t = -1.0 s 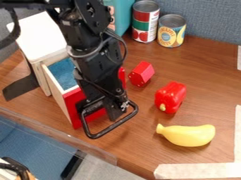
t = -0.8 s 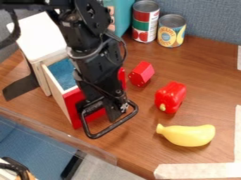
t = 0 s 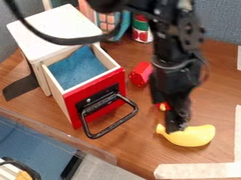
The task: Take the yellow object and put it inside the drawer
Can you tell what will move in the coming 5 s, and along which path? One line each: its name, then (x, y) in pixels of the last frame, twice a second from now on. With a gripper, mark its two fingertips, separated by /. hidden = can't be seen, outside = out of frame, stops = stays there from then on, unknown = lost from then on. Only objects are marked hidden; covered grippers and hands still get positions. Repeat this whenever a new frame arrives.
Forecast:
yellow toy banana: (187, 135) (187, 135) (187, 135) (186, 138) (187, 138) (186, 128) (164, 97) (132, 79) (99, 60) (83, 60) (80, 61)
black robot gripper: (173, 131)/(160, 103) (189, 141)/(179, 110) (196, 148)/(189, 120) (193, 152)/(188, 128) (192, 153)/(188, 132) (191, 145)/(185, 122) (171, 113)/(158, 91) (141, 91)/(125, 73) (112, 69)/(92, 56) (94, 67)/(73, 58) (90, 67)/(67, 61)

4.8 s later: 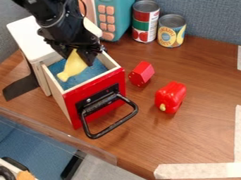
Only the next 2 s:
yellow toy banana: (79, 59) (80, 64) (81, 69) stops
black robot gripper: (90, 65)/(69, 57) (91, 70)/(65, 66) (92, 74)/(61, 75) (101, 70)/(70, 65) (117, 75)/(88, 61)

